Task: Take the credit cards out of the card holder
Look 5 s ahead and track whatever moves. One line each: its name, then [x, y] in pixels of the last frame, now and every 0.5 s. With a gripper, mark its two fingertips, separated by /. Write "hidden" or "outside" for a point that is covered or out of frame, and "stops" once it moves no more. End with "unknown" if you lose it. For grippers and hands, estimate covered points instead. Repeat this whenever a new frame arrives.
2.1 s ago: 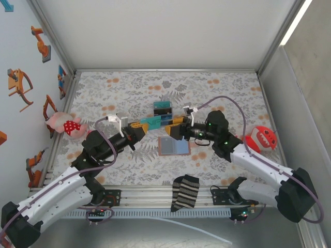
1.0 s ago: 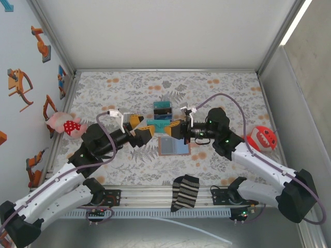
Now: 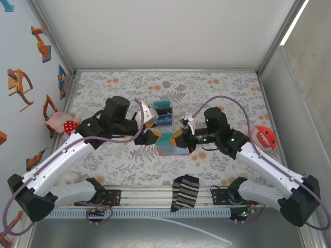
teal credit card: [164, 139] [164, 140] [164, 126] [163, 109] [163, 104] stops
robot's left gripper: [157, 126]/[160, 136] [162, 139]/[162, 139] [160, 131]/[160, 131] [160, 110]/[160, 110] [163, 102]/[163, 102] [161, 104]/[161, 105] [162, 103]/[162, 103] [162, 102]/[162, 105] [159, 94]/[161, 104] [148, 95]/[157, 110] [130, 106]/[145, 115]
robot's right gripper: [170, 140]/[170, 140] [170, 141]/[170, 141] [171, 140]/[175, 134] [179, 130]/[186, 126] [183, 126]/[192, 124] [185, 125]/[193, 124] [185, 125]/[193, 124] [185, 125]/[193, 124] [184, 129]/[191, 128] [179, 136]/[187, 134] [174, 143]/[182, 141]

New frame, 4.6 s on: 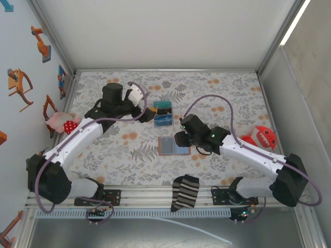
robot's left gripper: [144, 96]/[155, 111] [126, 110]/[142, 118] [117, 123]/[134, 122] [113, 126]/[130, 123] [109, 128]/[127, 124] [108, 128]/[125, 123] [108, 128]/[126, 123] [108, 126]/[126, 121] [112, 124]/[130, 121] stops
robot's right gripper: [178, 138]/[187, 135] [172, 145]/[179, 142] [163, 151]/[170, 148] [161, 152]/[169, 148] [162, 152]/[171, 148] [161, 152]/[170, 148] [163, 151]/[169, 148] [168, 148]/[173, 146] [179, 147]/[183, 146] [182, 146]/[186, 145] [187, 142]/[193, 141]

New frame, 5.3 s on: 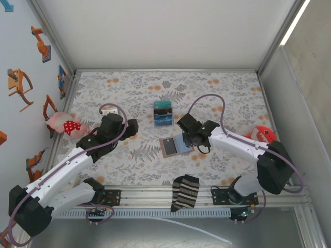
robot's left gripper: [114, 125]/[133, 122] [127, 130]/[145, 130] [132, 132]/[150, 134] [132, 134]/[150, 135] [133, 135]/[151, 137] [140, 136]/[157, 140] [143, 138]/[159, 143] stops
robot's right gripper: [189, 140]/[194, 139] [176, 147]/[180, 146] [172, 148]/[176, 148] [171, 148]/[174, 148] [168, 149]/[172, 149] [169, 148]/[172, 149] [170, 149]/[173, 149] [170, 149]/[172, 149] [170, 148]/[171, 149] [171, 147]/[171, 147] [173, 146]/[173, 146]

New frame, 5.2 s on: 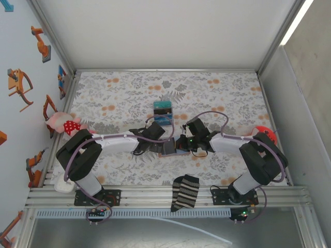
black credit card: [169, 146] [170, 146] [169, 146] [170, 146] [171, 145] [172, 145] [171, 145] [170, 145] [171, 144] [176, 141] [177, 141]
robot's left gripper: [142, 140]/[158, 145] [142, 136]/[159, 142] [147, 135]/[163, 140] [147, 137]/[163, 143] [146, 135]/[162, 142] [149, 134]/[165, 142] [151, 137]/[166, 145] [151, 137]/[166, 145] [150, 138]/[166, 145] [148, 135]/[164, 142] [145, 122]/[162, 128]
robot's right gripper: [175, 147]/[175, 147] [176, 147]/[176, 147] [175, 146]/[175, 146] [175, 146]/[175, 146] [177, 146]/[177, 146] [177, 146]/[177, 146] [176, 146]/[176, 146] [172, 144]/[174, 145] [175, 144]/[175, 144] [180, 143]/[180, 143] [178, 138]/[178, 138]

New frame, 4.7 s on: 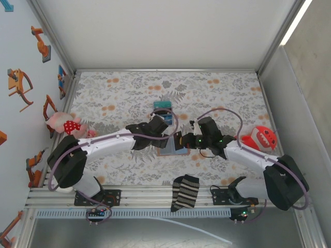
black credit card: [178, 141] [176, 142] [173, 143] [170, 142] [166, 136] [164, 129] [165, 123] [167, 124] [169, 131] [169, 137] [168, 136]
robot's left gripper: [146, 131]/[163, 138] [146, 119]/[163, 125] [160, 124]/[168, 133] [168, 135]/[170, 139] [168, 139]/[168, 139] [158, 126]/[158, 126] [159, 120]/[159, 120] [157, 119]/[159, 121] [153, 113]/[161, 124] [168, 128]/[170, 133] [169, 134]/[169, 135]
robot's right gripper: [180, 141]/[180, 141] [176, 137]/[176, 137] [174, 141]/[174, 141] [173, 144]/[173, 144] [173, 143]/[176, 140] [177, 135]/[182, 131] [169, 128]/[172, 124] [170, 125]/[170, 125] [174, 133]/[174, 133] [173, 138]/[173, 138] [174, 139]/[174, 139]

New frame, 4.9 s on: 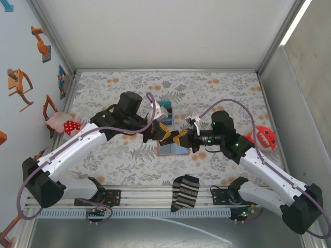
black credit card: [169, 137] [165, 130] [160, 113] [157, 104] [159, 101] [162, 100] [163, 102] [163, 107] [163, 110] stops
robot's left gripper: [169, 134]/[169, 134] [165, 128]/[165, 128] [157, 112]/[157, 112] [158, 101]/[158, 101] [160, 100]/[160, 100] [164, 97]/[164, 97] [164, 101]/[164, 102] [164, 105]/[164, 105] [164, 107]/[164, 108] [164, 104]/[164, 109] [158, 94]/[162, 107]
robot's right gripper: [174, 139]/[174, 139] [174, 138]/[178, 133] [178, 132]/[185, 127] [180, 130]/[189, 126] [183, 126]/[193, 123] [186, 125]/[196, 123] [187, 125]/[197, 123] [186, 125]/[197, 123] [186, 125]/[197, 123] [186, 126]/[196, 124] [184, 127]/[194, 126]

